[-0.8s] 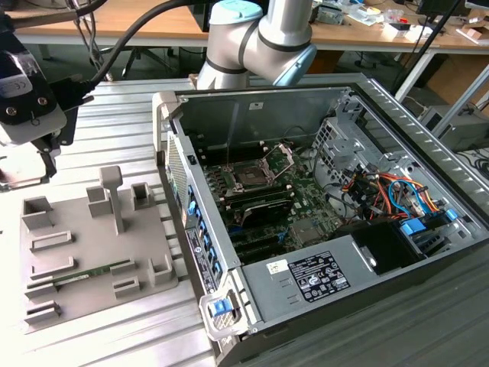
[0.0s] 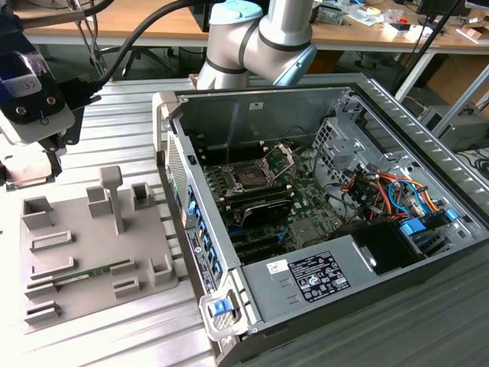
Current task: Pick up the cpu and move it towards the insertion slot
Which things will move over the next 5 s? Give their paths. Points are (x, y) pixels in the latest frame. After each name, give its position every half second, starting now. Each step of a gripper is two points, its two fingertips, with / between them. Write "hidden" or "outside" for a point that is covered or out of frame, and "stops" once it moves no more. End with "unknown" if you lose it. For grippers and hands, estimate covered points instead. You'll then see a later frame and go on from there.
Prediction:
silver square CPU: (28, 168) (31, 168) (36, 168) (43, 167) (51, 166) (58, 165) (65, 164) (71, 163) (78, 162) (85, 161) (94, 160)
gripper: (52, 167)/(5, 176) (55, 167)/(8, 176) (60, 166)/(14, 175) (67, 165)/(21, 174) (73, 165)/(28, 173) (80, 164)/(35, 172) (86, 163)/(43, 172) (94, 162)/(51, 170) (99, 161)/(57, 170) (105, 161)/(63, 169) (113, 159)/(72, 168)

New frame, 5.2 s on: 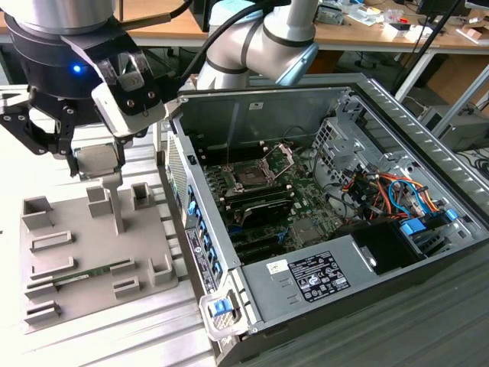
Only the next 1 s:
silver square CPU: (97, 160) (106, 159) (114, 158)
gripper: (116, 159)/(76, 167) (124, 158)/(84, 166) (132, 157)/(93, 165)

